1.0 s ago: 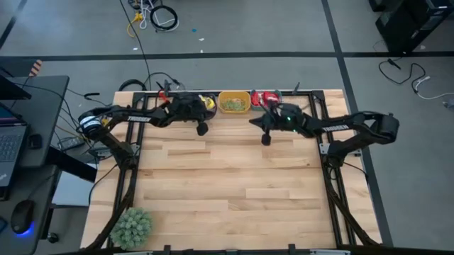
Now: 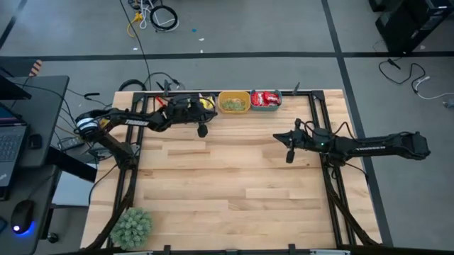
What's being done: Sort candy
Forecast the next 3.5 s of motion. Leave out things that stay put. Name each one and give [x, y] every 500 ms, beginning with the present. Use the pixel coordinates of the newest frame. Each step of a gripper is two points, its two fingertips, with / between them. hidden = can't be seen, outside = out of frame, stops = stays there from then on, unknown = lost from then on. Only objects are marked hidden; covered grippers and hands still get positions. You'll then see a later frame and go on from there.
robot's left gripper: [218, 114]/[218, 114] [200, 118]/[200, 118] [187, 125]/[187, 125] [184, 131]/[184, 131] [179, 138]/[179, 138] stops
robot's right gripper: [273, 135]/[273, 135] [276, 134]/[276, 134] [277, 134]/[277, 134] [281, 134]/[281, 134] [282, 135]/[282, 135] [283, 133]/[283, 133] stops

